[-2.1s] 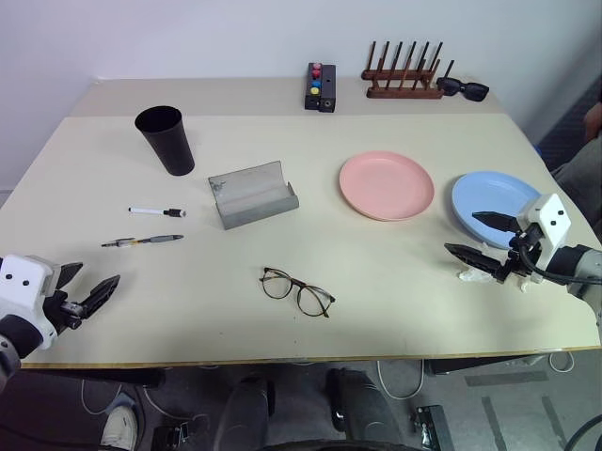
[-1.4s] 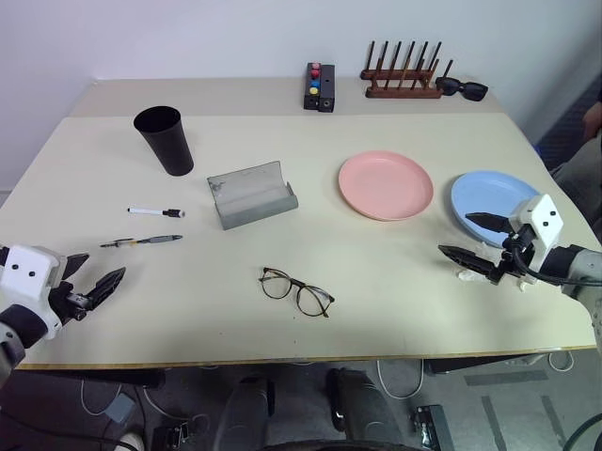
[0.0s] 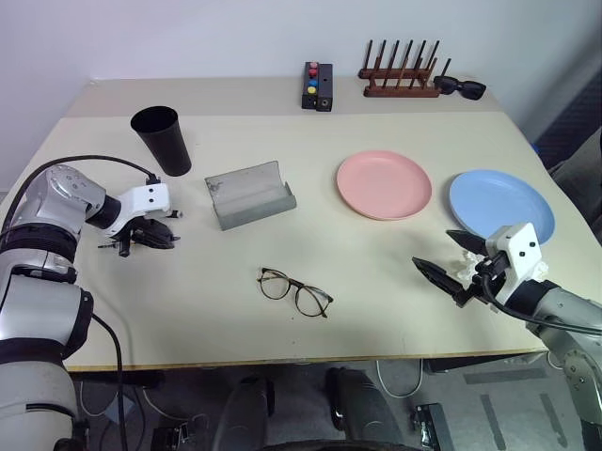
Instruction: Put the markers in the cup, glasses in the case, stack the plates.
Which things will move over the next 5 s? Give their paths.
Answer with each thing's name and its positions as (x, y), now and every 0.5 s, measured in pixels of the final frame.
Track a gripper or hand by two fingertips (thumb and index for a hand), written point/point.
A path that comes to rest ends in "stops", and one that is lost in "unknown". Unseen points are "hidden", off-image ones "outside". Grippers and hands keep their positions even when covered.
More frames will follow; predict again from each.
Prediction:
grey ballpoint pen: (139, 241) (145, 233) (190, 75) (162, 73) (145, 83) (152, 101) (151, 103) hidden hidden hidden hidden
left gripper: (175, 246)/(173, 240) (177, 219)/(176, 214) (206, 47)/(202, 39) (168, 40)/(162, 35) (142, 50)/(136, 47) (151, 70)/(146, 69) (149, 70)/(143, 69) (153, 76)/(124, 74) (158, 80)/(110, 78) (169, 83)/(119, 81) (185, 138)/(150, 121)
right gripper: (412, 258)/(446, 231) (410, 252)/(442, 226) (403, 248)/(432, 221) (362, 232)/(390, 199) (312, 212)/(340, 170) (280, 209)/(312, 164) stops
human hand: outside outside (581, 130)/(585, 133) (589, 131)/(592, 134) (596, 132)/(599, 134) (594, 132)/(597, 134) stops

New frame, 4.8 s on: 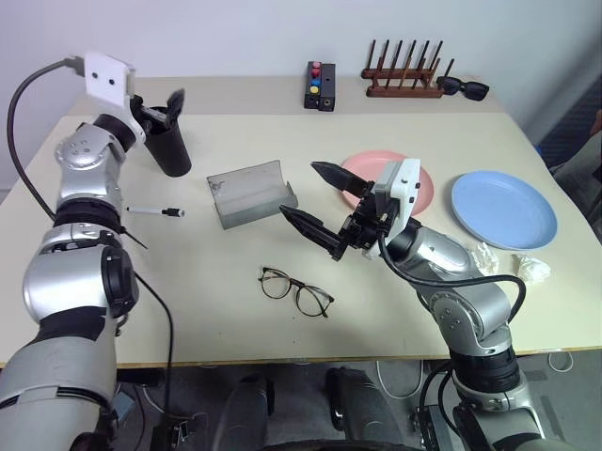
white marker with black cap: (157, 211) (157, 211) (153, 220) (154, 222) (185, 175) (146, 72) (141, 99) hidden hidden hidden hidden
left gripper: (183, 88)/(134, 85) (187, 212)/(175, 176) (183, 221)/(177, 204) (188, 217)/(184, 213) (202, 161)/(199, 156) (150, 30)/(144, 26) (137, 54)/(132, 52) (144, 80)/(138, 78) (150, 79)/(105, 79) (160, 76)/(110, 75) (229, 148)/(205, 121)
right gripper: (279, 206)/(310, 163) (280, 210)/(310, 168) (281, 212)/(312, 171) (283, 213)/(312, 172) (282, 213)/(312, 171) (279, 210)/(308, 168) (277, 209)/(306, 167) (277, 209)/(306, 167) (277, 209)/(306, 167) (279, 209)/(308, 167) (293, 209)/(323, 168)
human hand: (592, 132)/(595, 134) (590, 130)/(594, 133) (592, 131)/(595, 134) (593, 131)/(597, 134) (592, 130)/(596, 133) (581, 127)/(585, 130) (580, 127)/(584, 130) (578, 126)/(582, 129) (579, 127)/(583, 130) (581, 128)/(585, 130) (574, 127)/(578, 130)

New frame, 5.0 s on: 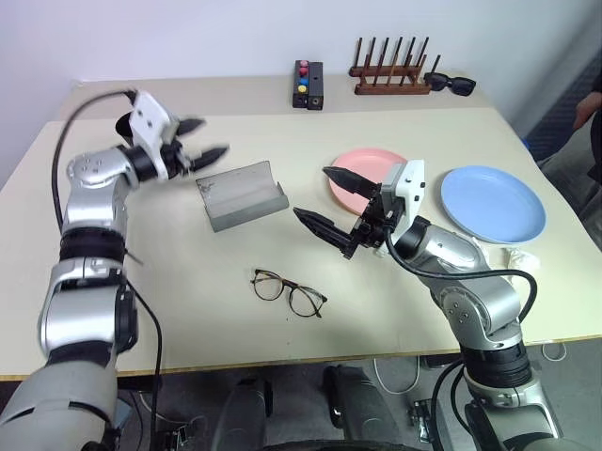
grey glasses case: (251, 195) (251, 195) (246, 195) (263, 201) (268, 221) (268, 228) stops
round-framed eyeglasses: (295, 291) (295, 291) (295, 291) (295, 291) (295, 291) (292, 293) (292, 293) (292, 293) (292, 293) (297, 291) (284, 254)
left gripper: (229, 148)/(205, 121) (234, 225)/(223, 188) (248, 221)/(239, 205) (262, 230)/(256, 221) (268, 249)/(261, 240) (270, 263)/(265, 235) (264, 250)/(266, 218) (278, 302)/(290, 267) (291, 301)/(303, 266) (299, 287)/(303, 283) (285, 247)/(287, 243)
right gripper: (293, 209)/(323, 168) (295, 217)/(324, 177) (294, 223)/(323, 184) (293, 224)/(322, 185) (293, 224)/(322, 184) (292, 226)/(320, 187) (325, 276)/(340, 231) (329, 296)/(343, 248) stops

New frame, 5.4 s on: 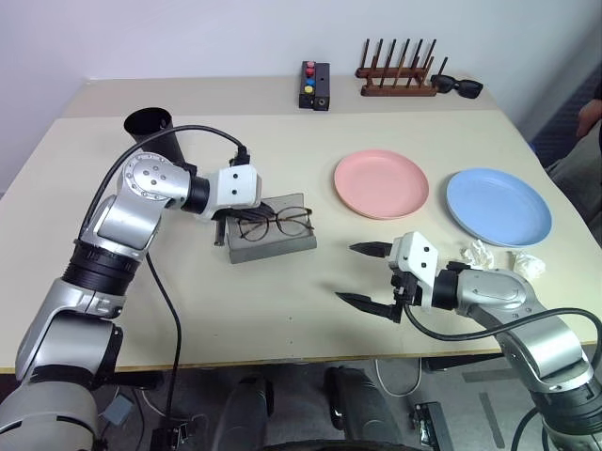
grey glasses case: (268, 228) (268, 228) (269, 233) (268, 232) (269, 233) (271, 237) (271, 242) stops
round-framed eyeglasses: (274, 224) (272, 223) (271, 238) (271, 239) (272, 241) (273, 241) (272, 241) hidden hidden hidden hidden
pink plate: (384, 185) (384, 185) (384, 185) (384, 185) (384, 185) (384, 185) (384, 185) (384, 185) (384, 185) (379, 182) (388, 207)
left gripper: (274, 216)/(275, 211) (271, 217)/(273, 213) (271, 233)/(273, 228) (272, 188)/(270, 179) (265, 179)/(263, 170) (261, 217)/(260, 213) (267, 240)/(266, 235) (271, 219)/(269, 215) (270, 228)/(268, 223) (270, 244)/(269, 240) (282, 235)/(281, 231)
right gripper: (335, 292)/(349, 247) (329, 293)/(344, 247) (328, 289)/(344, 243) (328, 289)/(343, 242) (328, 285)/(342, 238) (327, 281)/(341, 233) (327, 282)/(342, 234) (334, 274)/(350, 228) (359, 248)/(375, 206) (381, 217)/(382, 209) (388, 254)/(389, 248)

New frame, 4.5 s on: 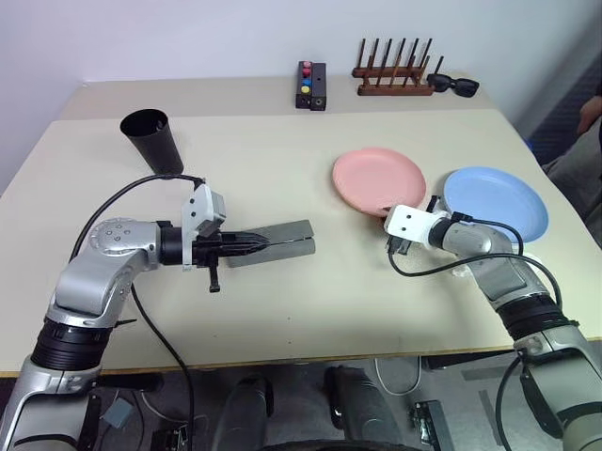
pink plate: (379, 182) (388, 207) (388, 223) (388, 240) (388, 243) (388, 243) (388, 243) (391, 245) stops
blue plate: (501, 209) (501, 209) (501, 209) (501, 209) (506, 204) (457, 178) (405, 219) (393, 240) stops
crumpled white tissue: (478, 261) hidden hidden (478, 261) (470, 254) (470, 253) (473, 254) hidden (471, 254) (485, 240) (432, 241)
left gripper: (270, 244)/(269, 240) (282, 235)/(281, 231) (301, 239)/(300, 235) (320, 243)/(319, 239) (324, 244)/(323, 240) (306, 224)/(304, 221) (293, 220)/(291, 217) (294, 225)/(292, 221) (314, 236)/(313, 232) (325, 239)/(324, 235) (325, 236)/(323, 233)
right gripper: (381, 217)/(382, 209) (388, 254)/(389, 248) (420, 244)/(432, 231) (452, 234)/(474, 213) (466, 228)/(477, 217) (429, 221)/(432, 215) (386, 259)/(389, 252) (391, 276)/(400, 247) (436, 271)/(453, 244) (475, 246)/(486, 234) (432, 244)/(442, 228)
human hand: (577, 133)/(580, 135) (582, 132)/(586, 134) (583, 129)/(586, 132) (583, 127)/(587, 130) (566, 120)/(570, 123) (557, 117)/(561, 120) (556, 119)/(560, 122) (554, 119)/(557, 123) (550, 117)/(553, 121) stops

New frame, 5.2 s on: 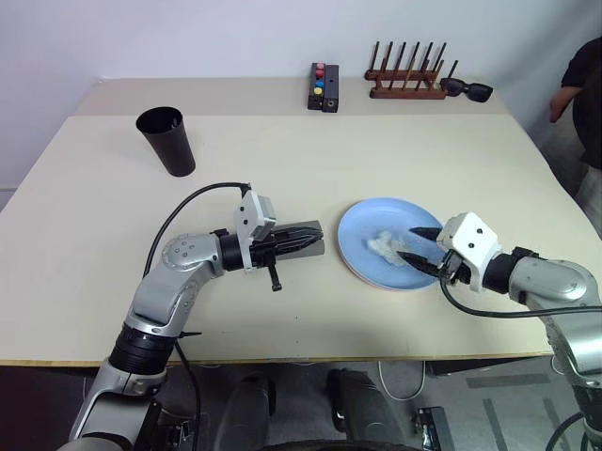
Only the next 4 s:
crumpled white tissue: (389, 249) (379, 256) (378, 256) (378, 256) (378, 256) (373, 255) (374, 257) (374, 260) (375, 262)
crumpled white tissue: hidden hidden (530, 269) (530, 269) (530, 269) (473, 214) (445, 227) (416, 240) (393, 250)
left gripper: (324, 235)/(322, 232) (332, 241)/(331, 238) (343, 249)/(342, 245) (341, 247)/(340, 243) (339, 245)/(337, 241) (302, 224)/(300, 221) (256, 235)/(254, 232) (211, 246)/(208, 243) (173, 257)/(170, 255)
right gripper: (396, 252)/(409, 229) (442, 268)/(459, 236) (498, 285)/(510, 254) (526, 285)/(524, 255) (518, 270)/(524, 265) (469, 217)/(475, 212) (468, 224)/(481, 213) (467, 232)/(487, 213) (465, 237)/(490, 212)

